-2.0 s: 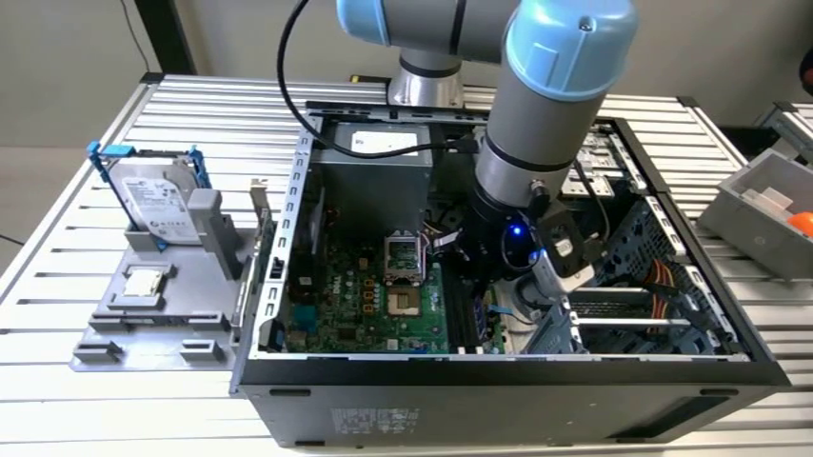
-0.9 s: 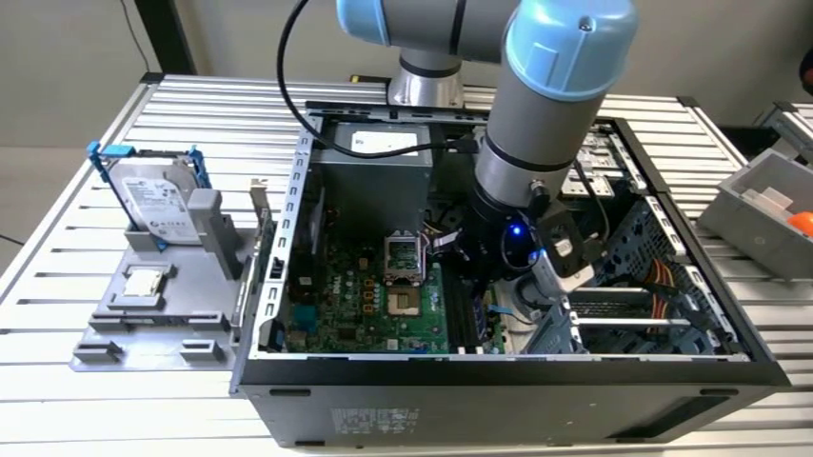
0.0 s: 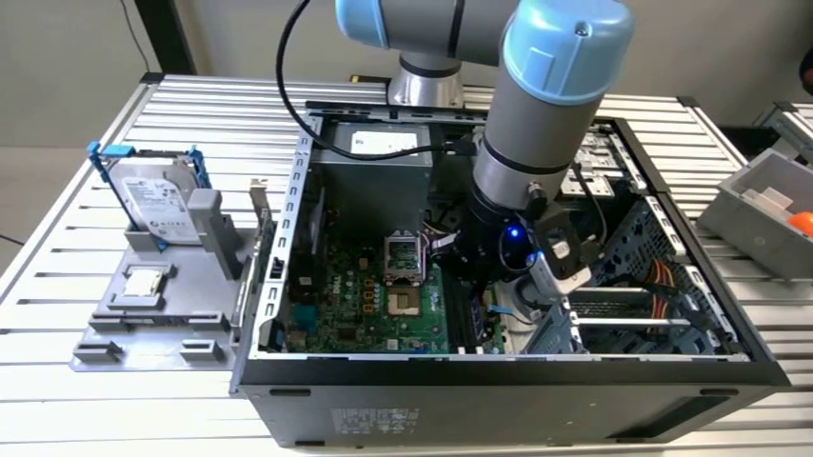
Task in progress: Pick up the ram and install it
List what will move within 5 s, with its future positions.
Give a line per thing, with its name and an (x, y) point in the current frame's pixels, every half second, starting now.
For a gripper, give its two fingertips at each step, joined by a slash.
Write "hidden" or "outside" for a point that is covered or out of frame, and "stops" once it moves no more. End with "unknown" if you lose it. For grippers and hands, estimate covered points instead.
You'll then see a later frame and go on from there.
gripper: (473, 293)/(473, 293) (473, 294)/(473, 294) (510, 288)/(440, 287) (512, 283)/(442, 282) (515, 278)/(443, 278) (517, 272)/(445, 272) (484, 277)/(474, 277) stops

